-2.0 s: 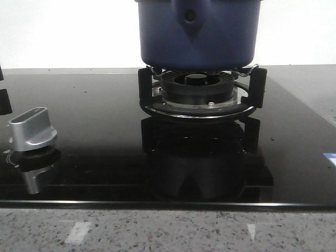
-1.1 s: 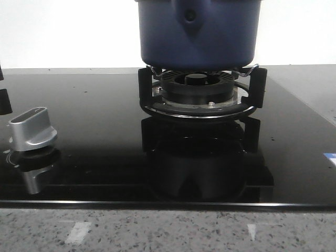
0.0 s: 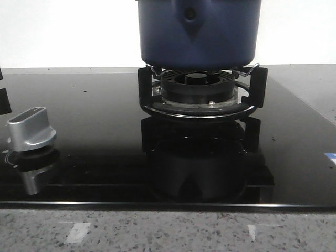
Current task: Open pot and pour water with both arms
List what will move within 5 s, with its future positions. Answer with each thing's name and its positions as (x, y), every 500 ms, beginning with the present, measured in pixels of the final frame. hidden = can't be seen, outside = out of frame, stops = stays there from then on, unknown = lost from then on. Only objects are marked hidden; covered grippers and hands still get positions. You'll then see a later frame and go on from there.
dark blue pot: (198, 34) (198, 34) (198, 34) (198, 34) (199, 33) (200, 33) (201, 33) (204, 33) (208, 33) stops

